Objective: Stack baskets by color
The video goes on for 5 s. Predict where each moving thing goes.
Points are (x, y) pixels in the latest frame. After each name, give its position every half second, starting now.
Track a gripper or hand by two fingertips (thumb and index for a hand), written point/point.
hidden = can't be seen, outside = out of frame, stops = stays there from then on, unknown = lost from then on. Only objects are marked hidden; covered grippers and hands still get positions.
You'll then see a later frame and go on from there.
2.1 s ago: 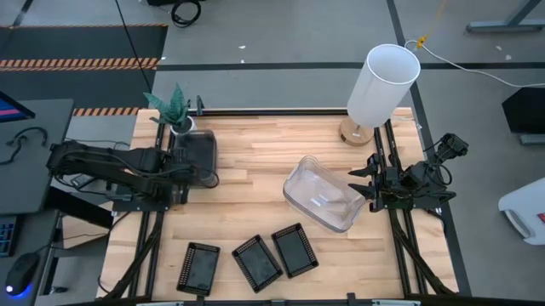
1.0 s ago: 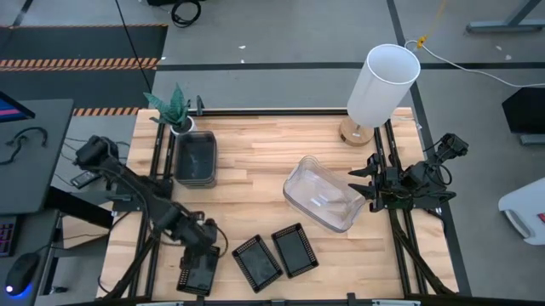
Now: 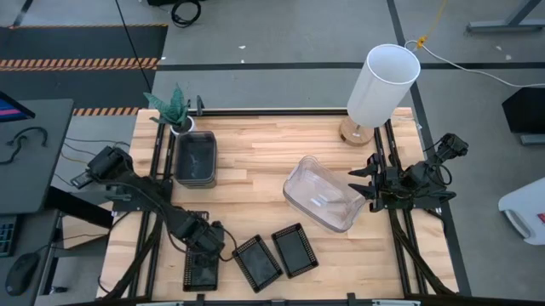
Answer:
black perforated basket: (201, 267) (219, 259) (238, 255) (251, 263) (254, 269) (252, 271) (251, 268) (248, 255) (243, 239) stops
black perforated basket: (257, 263) (257, 263) (257, 263) (257, 263) (255, 268) (252, 271) (251, 268) (248, 255) (243, 239) stops
robot's left gripper: (205, 246)/(205, 246) (211, 247)/(211, 248) (226, 233)/(226, 233) (238, 240)/(238, 240) (240, 246)/(240, 246) (241, 247)/(243, 251) (240, 241)/(245, 253) (237, 217)/(240, 227) (250, 213)/(252, 221) (280, 231)/(282, 239) (284, 230)/(286, 238)

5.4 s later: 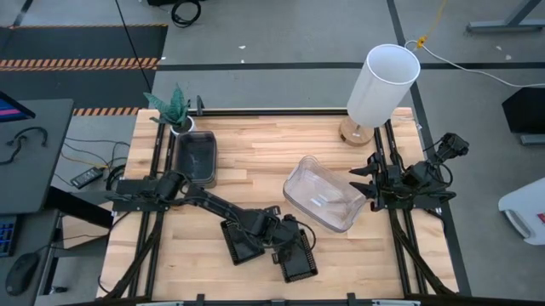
black perforated basket: (295, 256) (284, 247) (257, 237) (249, 237) (245, 240) stops
robot's left gripper: (285, 235)/(285, 237) (277, 227)/(277, 227) (248, 216)/(248, 216) (238, 217)/(238, 218) (233, 222)/(233, 222) (231, 220)/(233, 228) (241, 216)/(242, 224) (249, 203)/(249, 204) (237, 180)/(237, 180) (221, 170)/(221, 170) (215, 176)/(215, 176)

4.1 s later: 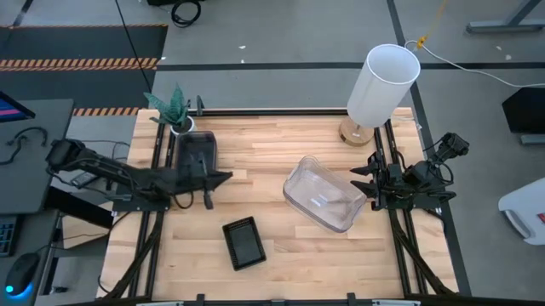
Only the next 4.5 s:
human hand: outside outside outside outside outside outside (0, 298)/(3, 279) (2, 274)/(17, 258) stops
robot's left gripper: (233, 176)/(233, 176) (219, 169)/(219, 169) (214, 177)/(214, 177) (211, 180)/(211, 180) stops

